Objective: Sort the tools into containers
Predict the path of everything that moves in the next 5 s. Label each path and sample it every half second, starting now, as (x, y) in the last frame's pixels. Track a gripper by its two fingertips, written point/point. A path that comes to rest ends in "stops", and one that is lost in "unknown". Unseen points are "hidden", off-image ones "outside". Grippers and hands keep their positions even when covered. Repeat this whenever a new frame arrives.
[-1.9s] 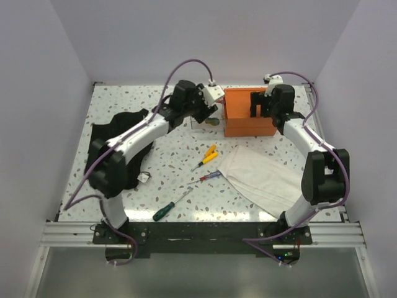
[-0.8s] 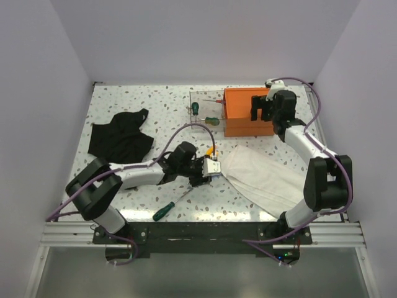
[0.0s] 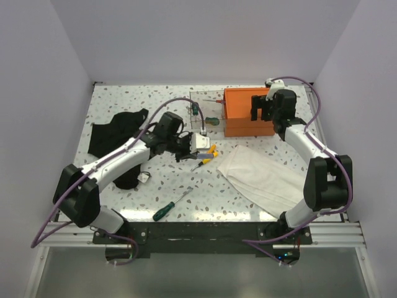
blue and red screwdriver: (198, 156) (213, 111) (212, 106) (209, 109) stops
yellow screwdriver: (206, 161) (206, 161) (206, 161) (206, 161) hidden (206, 161) (208, 164) (211, 155) (220, 120) (219, 102) (213, 111)
robot's left gripper: (197, 156)/(197, 157) (215, 100)/(216, 100) (212, 99)/(217, 107) (202, 129)/(204, 138) (209, 159)/(210, 165) (208, 156)/(209, 159) (208, 161)/(210, 164) (208, 169)/(208, 170) (215, 107)/(215, 108) (216, 99)/(219, 104) (207, 106)/(213, 116)

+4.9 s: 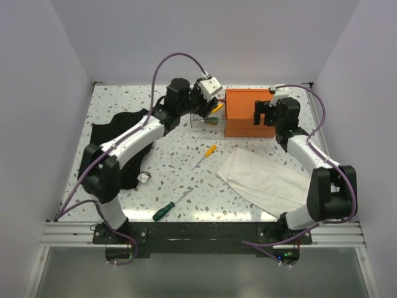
orange-yellow screwdriver: (205, 156) (205, 156) (206, 156) (207, 155) (214, 125) (215, 109) stops
long green screwdriver: (171, 206) (171, 206) (171, 206) (171, 206) (171, 206) (171, 206) (171, 206) (171, 206) (170, 206) (169, 203) (179, 174)
robot's left gripper: (210, 95)/(218, 105) (201, 150)/(205, 160) (208, 148)/(213, 155) (213, 154)/(213, 154) (215, 133)/(215, 133) (220, 85)/(222, 88) (202, 103)/(208, 111) (174, 179)/(177, 187) (170, 194)/(173, 203) (171, 197)/(174, 204) (182, 187)/(182, 187)

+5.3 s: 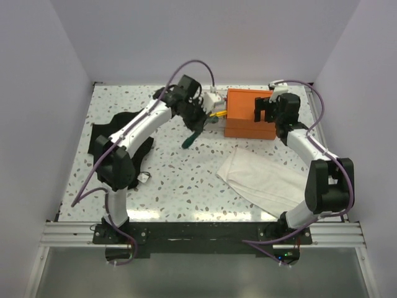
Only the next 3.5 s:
blue and red screwdriver: hidden (207, 107) (207, 107) (206, 106) (206, 106) (209, 106) (216, 106) hidden
long green screwdriver: (197, 133) (204, 96) (206, 105) (207, 110) (207, 111) (211, 111) (218, 112) hidden
clear plastic drawer: (208, 109) (208, 109) (208, 109) (208, 109) (208, 109) (213, 109) (228, 110) (241, 110)
stubby green screwdriver: hidden (197, 107) (197, 107) (198, 106) (198, 106) (202, 106) (208, 106) hidden
stubby green screwdriver with orange cap: (210, 119) (210, 119) (210, 119) (211, 119) (211, 119) (214, 120) (220, 120) hidden
robot's left gripper: (202, 131)/(202, 131) (213, 82)/(213, 82) (207, 99)/(210, 102) (202, 76)/(211, 84) (184, 89)/(184, 89) (191, 102)/(191, 102) (216, 107)/(216, 107) (226, 116)/(226, 116)

